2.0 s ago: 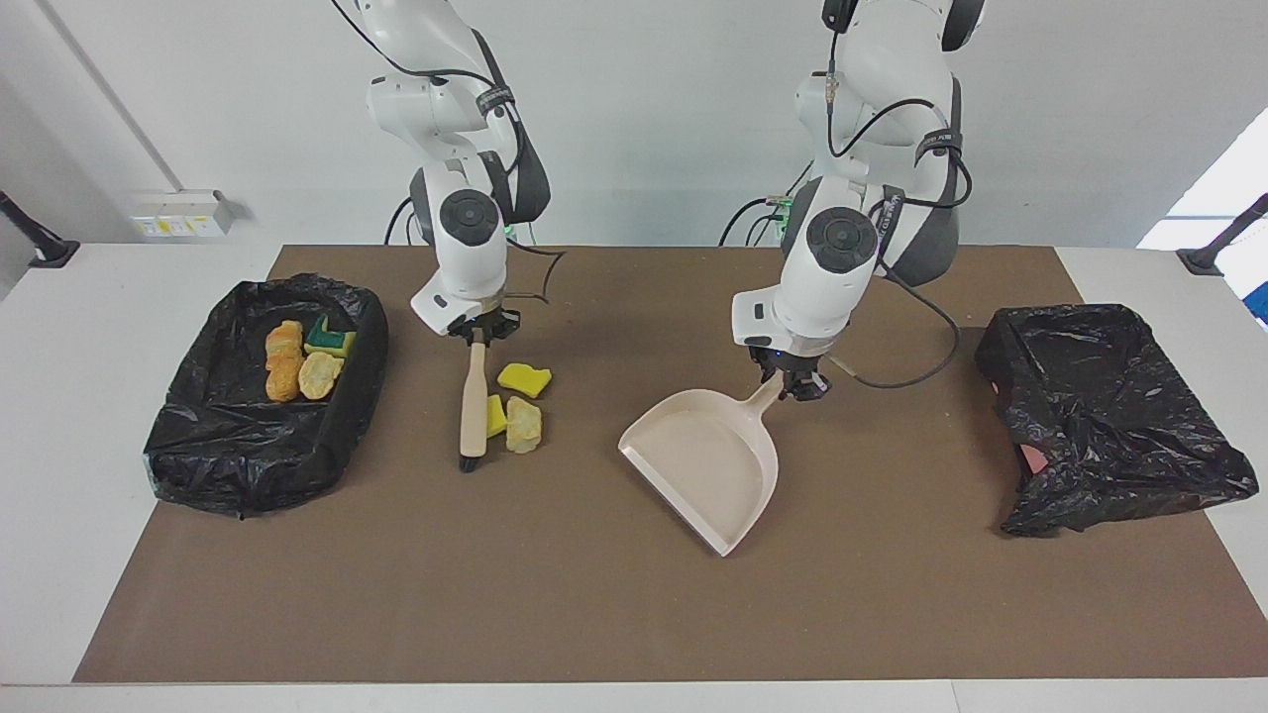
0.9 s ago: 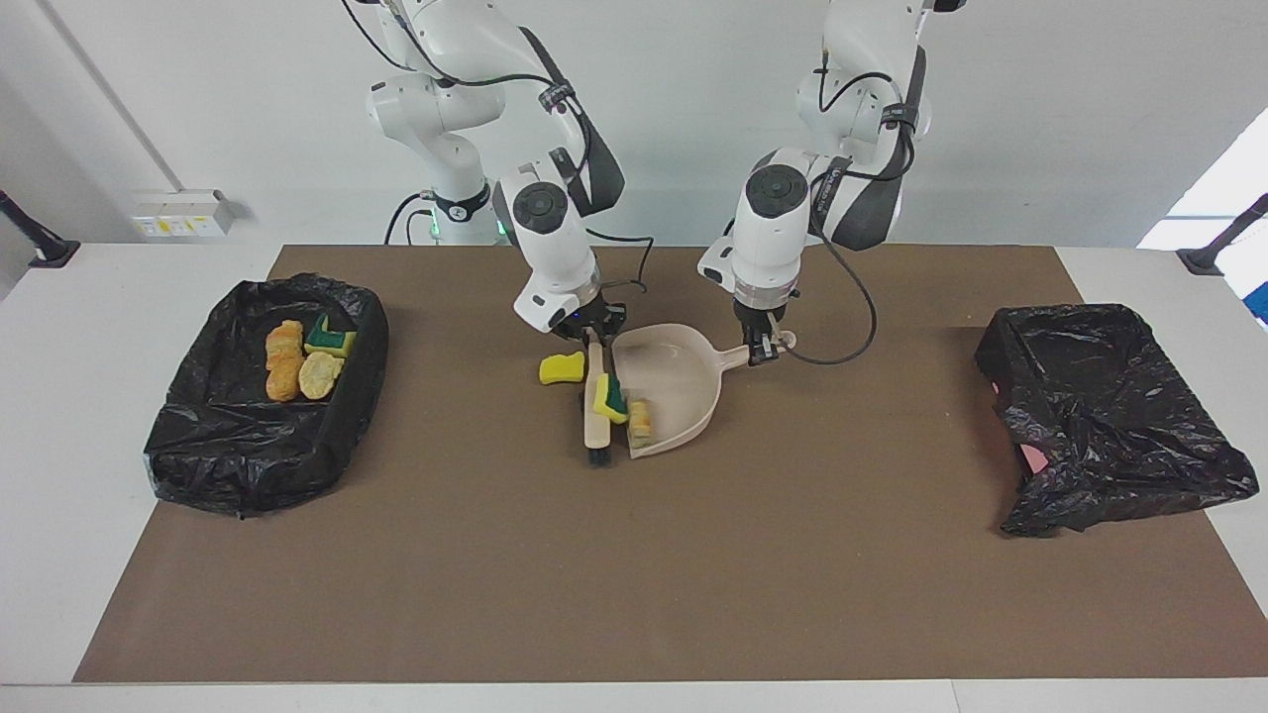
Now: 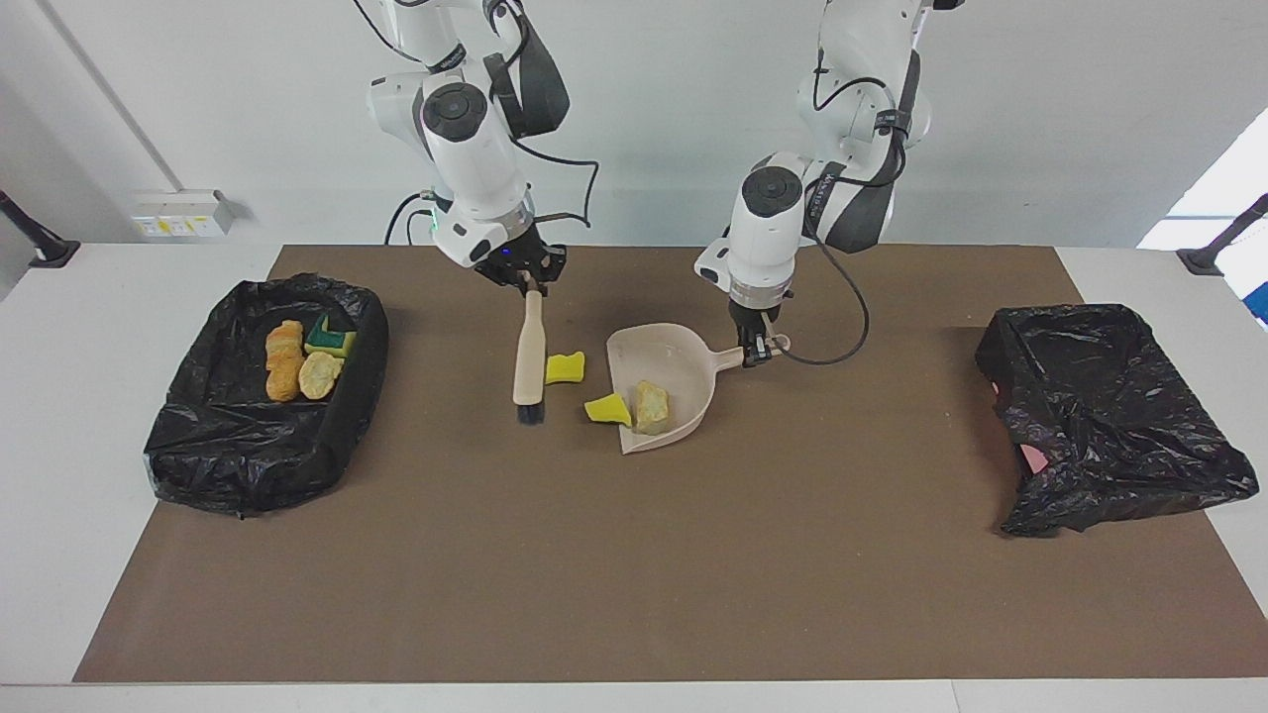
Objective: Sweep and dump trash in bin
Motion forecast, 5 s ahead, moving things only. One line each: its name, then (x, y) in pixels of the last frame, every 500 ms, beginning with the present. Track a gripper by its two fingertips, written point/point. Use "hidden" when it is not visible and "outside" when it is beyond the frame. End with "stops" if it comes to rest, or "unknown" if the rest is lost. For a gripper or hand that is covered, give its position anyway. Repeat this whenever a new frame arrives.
beige hand brush: (529, 353) (512, 360) (569, 362) (612, 356) (610, 318) (636, 296) (645, 295) stops
beige dustpan: (670, 382) (662, 373) (664, 370) (674, 374) (718, 395) (794, 393) (904, 372) (1017, 352) (1115, 349) (1188, 351) (1205, 347)
yellow sponge piece: (563, 368) (563, 368) (619, 359) (676, 355) (721, 372) (796, 367) (902, 346) (1010, 330) (1099, 329) (1160, 334) (1142, 352)
yellow and green sponge piece: (608, 408) (604, 402) (631, 404) (662, 413) (711, 442) (793, 443) (903, 422) (1008, 403) (1091, 405) (1144, 412) (1129, 423)
tan food scrap: (650, 406) (644, 397) (659, 391) (680, 392) (727, 416) (808, 414) (918, 395) (1025, 378) (1113, 378) (1169, 386) (1158, 407)
robot's left gripper: (743, 349)/(748, 365) (736, 343)/(740, 358) (731, 337)/(734, 352) (746, 343)/(751, 358) (797, 363)/(803, 379) (885, 356)/(894, 374) (1013, 335)/(1024, 353) (1135, 314)/(1147, 332) outside outside outside
robot's right gripper: (531, 294)/(546, 293) (501, 301)/(515, 301) (594, 312)/(607, 310) (608, 299)/(622, 298) (607, 261)/(621, 261) (632, 242)/(645, 242) (638, 251)/(651, 251) (637, 261)/(655, 260) (617, 273)/(665, 272) (562, 284)/(617, 288) (422, 279)/(487, 279)

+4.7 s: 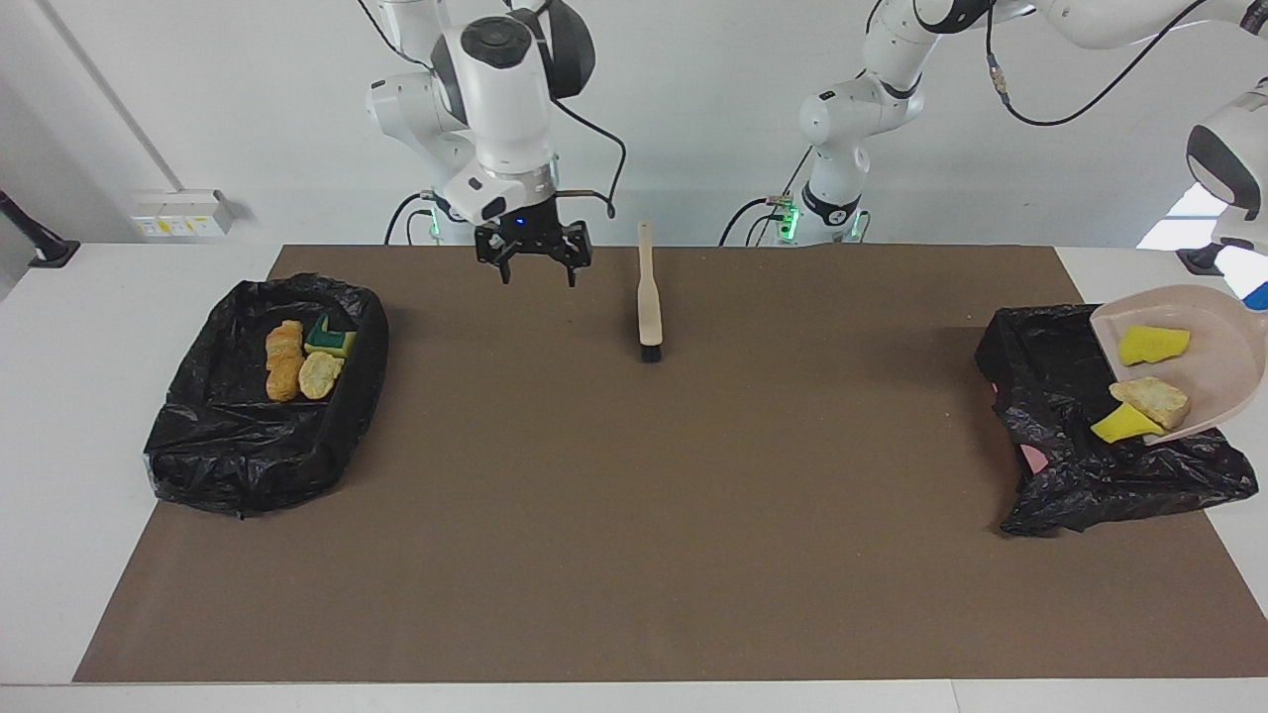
beige dustpan: (1187, 358) (1222, 337) (1184, 337) (1108, 365) (1050, 395) (947, 415) (847, 430) (751, 446) (655, 461) stops
yellow sponge piece: (1151, 345) (1133, 360) (1129, 362) hidden (1129, 362) stops
robot's left gripper: outside outside outside (1178, 265)/(1203, 278) (1084, 293)/(1109, 302) (959, 313)/(983, 318) (813, 331)/(835, 334) (699, 370)/(719, 373) (645, 380)/(665, 381) (687, 388)/(742, 385) (815, 385)/(876, 387)
robot's right gripper: (510, 281)/(570, 283) (335, 274)/(404, 280) (258, 227)/(328, 234) (264, 231)/(335, 238) (278, 216)/(348, 220) stops

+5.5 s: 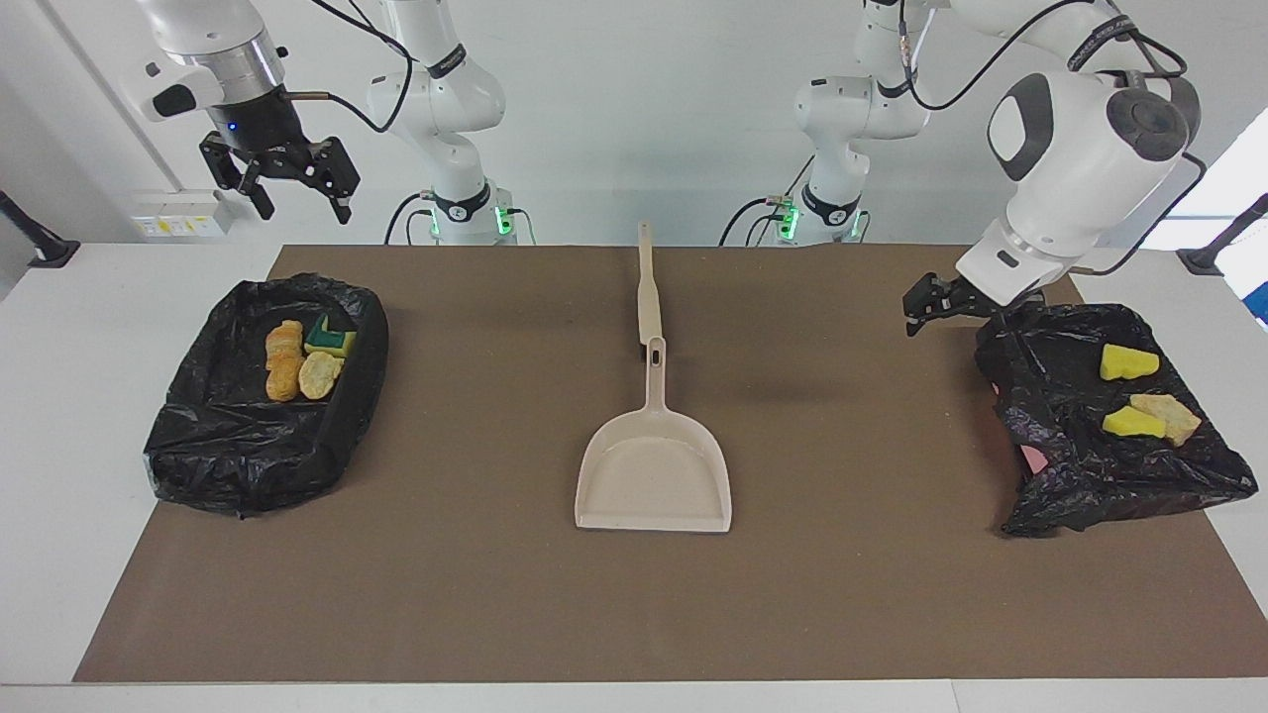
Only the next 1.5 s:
robot's left gripper: (914, 330)/(978, 339) (930, 269)/(997, 278) stops
robot's right gripper: (272, 215)/(344, 220) (271, 215)/(343, 220) (259, 217)/(331, 221) (235, 313)/(299, 316)

